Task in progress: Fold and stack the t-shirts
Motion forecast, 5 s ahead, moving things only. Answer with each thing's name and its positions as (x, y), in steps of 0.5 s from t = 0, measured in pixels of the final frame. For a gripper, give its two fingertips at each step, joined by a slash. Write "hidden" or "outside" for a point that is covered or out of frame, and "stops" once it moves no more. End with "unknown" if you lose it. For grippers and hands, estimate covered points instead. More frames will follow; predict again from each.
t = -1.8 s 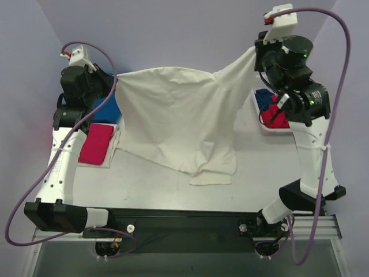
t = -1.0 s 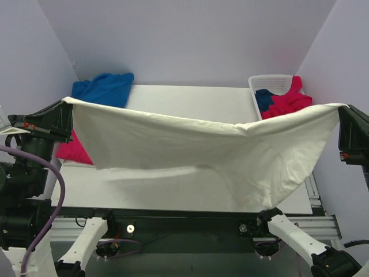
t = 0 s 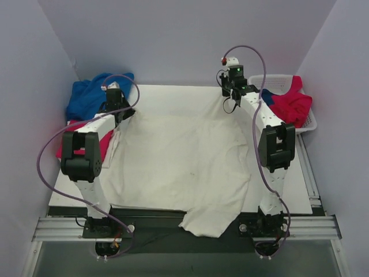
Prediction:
white t-shirt: (182, 163) (188, 139) (188, 141) (188, 144) (188, 148) (188, 152) (188, 152) (188, 152) (188, 152) (189, 153) (190, 156)
robot's left gripper: (133, 111)/(133, 111) (134, 91)/(134, 91) (133, 88)/(133, 88) (131, 96)/(131, 96) (130, 103)/(130, 103) (131, 116)/(131, 116) (129, 128)/(133, 124) (134, 120)/(139, 116) (135, 123)/(141, 120) (141, 150)/(148, 147) (142, 159)/(149, 157)
robot's right gripper: (225, 89)/(226, 89) (237, 73)/(239, 73) (237, 85)/(238, 86) (244, 89)/(246, 89) (248, 109)/(250, 109) (248, 124)/(250, 124) (238, 141)/(246, 141) (232, 124)/(239, 124) (220, 139)/(226, 140) (227, 163)/(234, 164) (233, 167)/(241, 169)

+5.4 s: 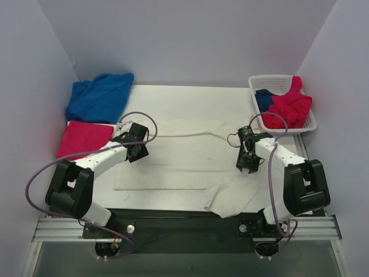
robot's left gripper: (136, 157)/(143, 154) (132, 143)/(137, 139) (133, 137)/(138, 133) (128, 134)/(132, 132) (125, 134)/(125, 134) (124, 133)/(130, 129) (128, 142)/(132, 137) (123, 139)/(126, 133) (127, 137)/(129, 131) (127, 134)/(129, 129) (128, 134)/(130, 130)
robot's right gripper: (242, 170)/(249, 172) (245, 164)/(252, 166) (245, 164)/(252, 166) (244, 164)/(250, 166) (242, 165)/(248, 166) (241, 165)/(247, 166) stops

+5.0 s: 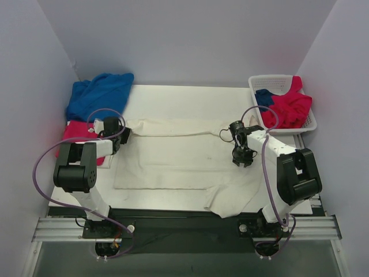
robot's left gripper: (128, 134)/(130, 129) (130, 132)/(130, 132) (127, 115)/(127, 115) (124, 135)/(124, 135) (112, 146)/(120, 137) (125, 138)/(135, 129) (132, 135)/(142, 127) stops
robot's right gripper: (239, 165)/(245, 166) (239, 165)/(245, 166) (239, 165)/(244, 166) (239, 164)/(244, 165) (240, 161)/(245, 162) (237, 148)/(243, 148) (231, 129)/(236, 130) (212, 123)/(218, 123) (214, 123)/(220, 124) (217, 126)/(219, 126) (217, 128)/(218, 128)

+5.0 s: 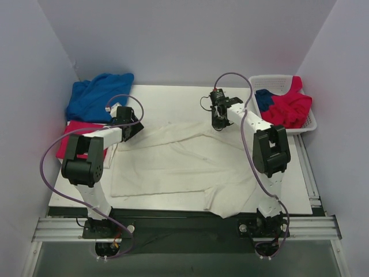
robot's right gripper: (217, 128)/(218, 128) (212, 124)/(219, 124) (216, 127)/(222, 127) (215, 126)/(221, 127) (218, 129)/(220, 129) (221, 129)/(223, 129) (215, 153)/(217, 153) (218, 145)/(227, 145) (221, 127)/(227, 128) (235, 130)/(240, 132) (240, 131)/(246, 132)

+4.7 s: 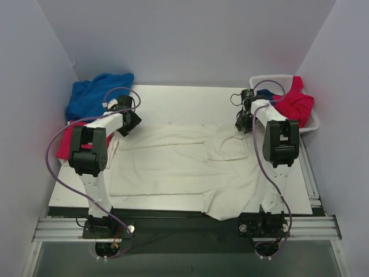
white t-shirt: (189, 164) (188, 160) (188, 155) stops
robot's left gripper: (128, 133)/(137, 125) (129, 129)/(138, 121) (132, 119)/(140, 110) (135, 118)/(143, 110) (136, 124)/(146, 117) (135, 135)/(145, 128) (135, 134)/(145, 128) (135, 134)/(145, 128) (133, 135)/(143, 128) (132, 135)/(143, 128) (141, 132)/(152, 126)
robot's right gripper: (240, 130)/(245, 133) (240, 129)/(246, 131) (237, 117)/(243, 119) (241, 104)/(248, 106) (243, 138)/(248, 140) (240, 146)/(244, 148) (240, 146)/(247, 149) (242, 150)/(244, 151) (246, 146)/(247, 147) (241, 158)/(245, 160) (223, 152)/(229, 153)

